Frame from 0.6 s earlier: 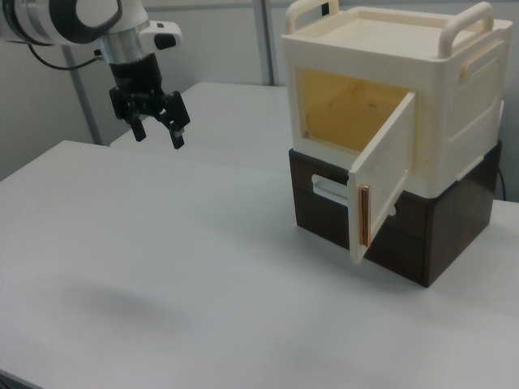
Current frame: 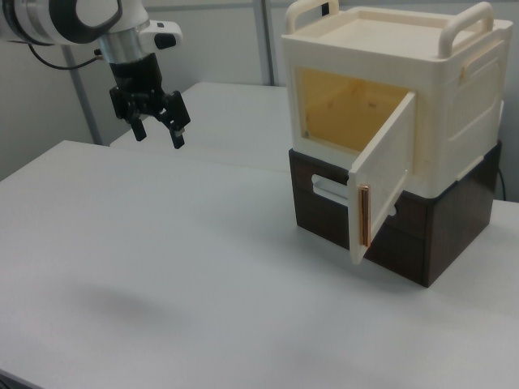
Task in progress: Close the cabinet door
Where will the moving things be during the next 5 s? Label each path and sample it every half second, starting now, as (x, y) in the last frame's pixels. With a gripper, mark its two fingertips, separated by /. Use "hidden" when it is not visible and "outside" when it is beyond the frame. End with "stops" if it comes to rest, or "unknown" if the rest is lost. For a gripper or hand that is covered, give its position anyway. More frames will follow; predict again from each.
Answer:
cream cabinet door with copper handle: (383, 173) (383, 173) (383, 173) (383, 173) (383, 173) (383, 173) (383, 173) (382, 173) (382, 173) (377, 162) (368, 143)
gripper: (179, 146)/(145, 140) (180, 146)/(145, 140) (180, 148)/(153, 144) (216, 119)/(216, 118) (277, 98)/(277, 98) (333, 97)/(332, 97) (369, 108)/(368, 107) (387, 137)/(386, 137) (393, 169)/(392, 169) (354, 167)/(354, 167) (312, 134)/(312, 134)

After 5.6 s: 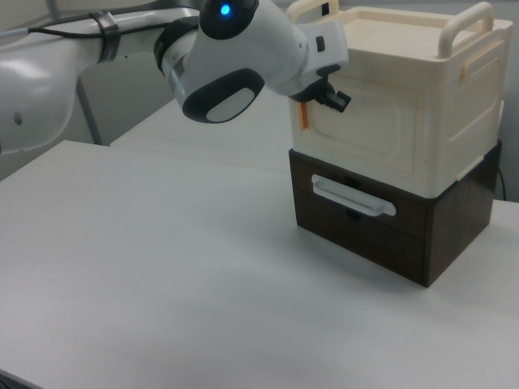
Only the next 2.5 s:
gripper: (335, 104)/(334, 104) (330, 105)/(330, 105) (269, 137)/(269, 137) (209, 145)/(198, 140) (179, 143)/(146, 130) (193, 140)/(159, 130)

